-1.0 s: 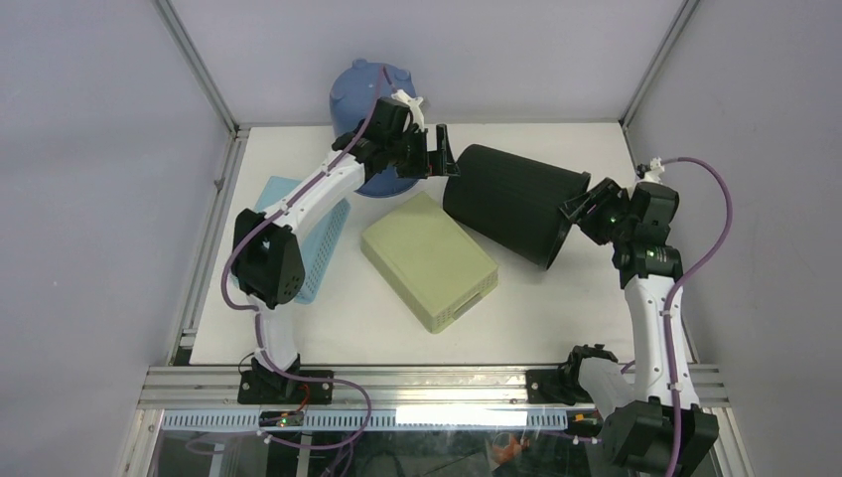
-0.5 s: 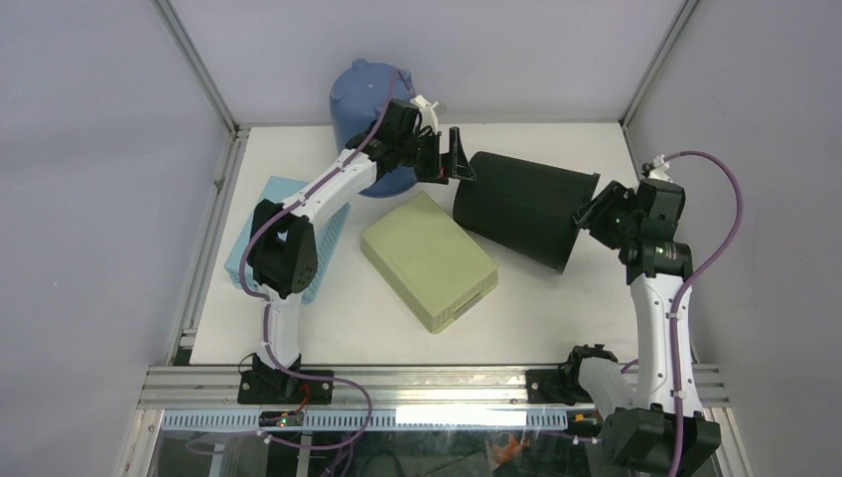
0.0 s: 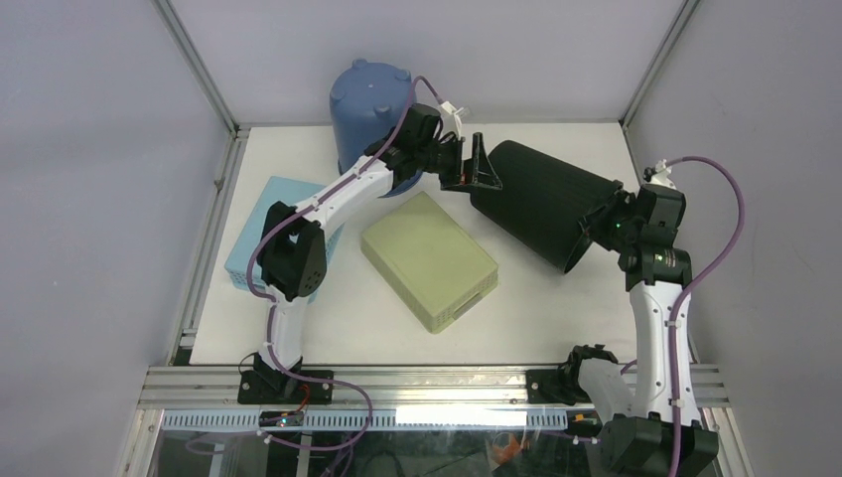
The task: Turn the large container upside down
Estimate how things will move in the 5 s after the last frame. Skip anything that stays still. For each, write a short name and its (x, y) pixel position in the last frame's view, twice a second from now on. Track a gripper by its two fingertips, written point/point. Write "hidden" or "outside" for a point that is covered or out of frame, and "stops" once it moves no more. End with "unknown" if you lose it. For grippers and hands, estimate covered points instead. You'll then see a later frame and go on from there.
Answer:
large black bucket: (545, 203) (542, 202) (533, 202) (530, 204) (529, 205) (529, 207) (528, 208) (528, 208) (528, 202) (529, 191) (536, 189)
robot's left gripper: (476, 189)/(500, 185) (473, 175)/(499, 172) (450, 159)/(477, 155) (457, 170)/(481, 167) (468, 175)/(484, 174) (459, 164)/(480, 162) (467, 152)/(486, 149) (476, 160)/(492, 157) (472, 157)/(489, 154) (479, 131)/(493, 130) (500, 135)/(509, 136)
robot's right gripper: (584, 221)/(586, 222) (573, 223)/(576, 225) (550, 228)/(552, 230) (542, 232)/(544, 233) (539, 237)/(541, 238) (538, 238)/(539, 239) (536, 241)/(537, 241) (535, 242)/(536, 242) (533, 244)/(534, 245) (526, 246)/(530, 250) (523, 246)/(530, 256)

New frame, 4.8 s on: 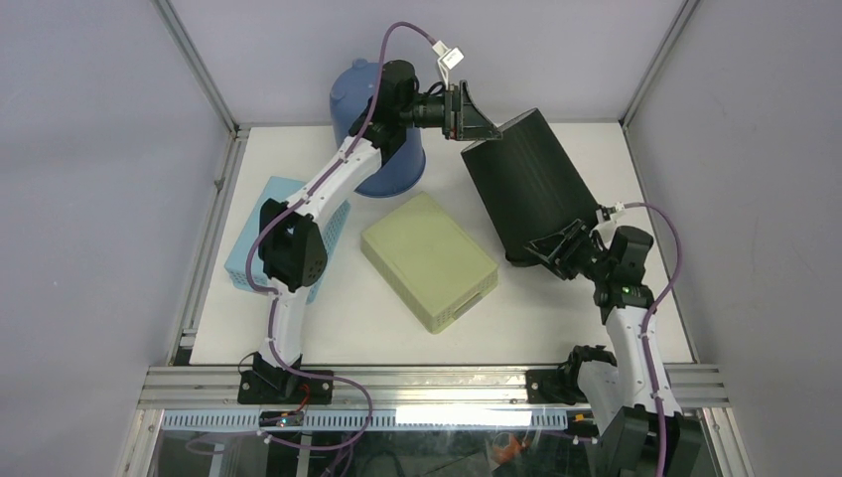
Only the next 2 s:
robot's left gripper: (494, 135)/(504, 135) (514, 148)/(520, 149) (515, 149)/(522, 150) (491, 145)/(511, 148) (369, 156)/(410, 160)
robot's right gripper: (525, 244)/(531, 252) (519, 252)/(527, 269) (525, 237)/(536, 263) (550, 242)/(571, 270) (609, 190)/(645, 220)

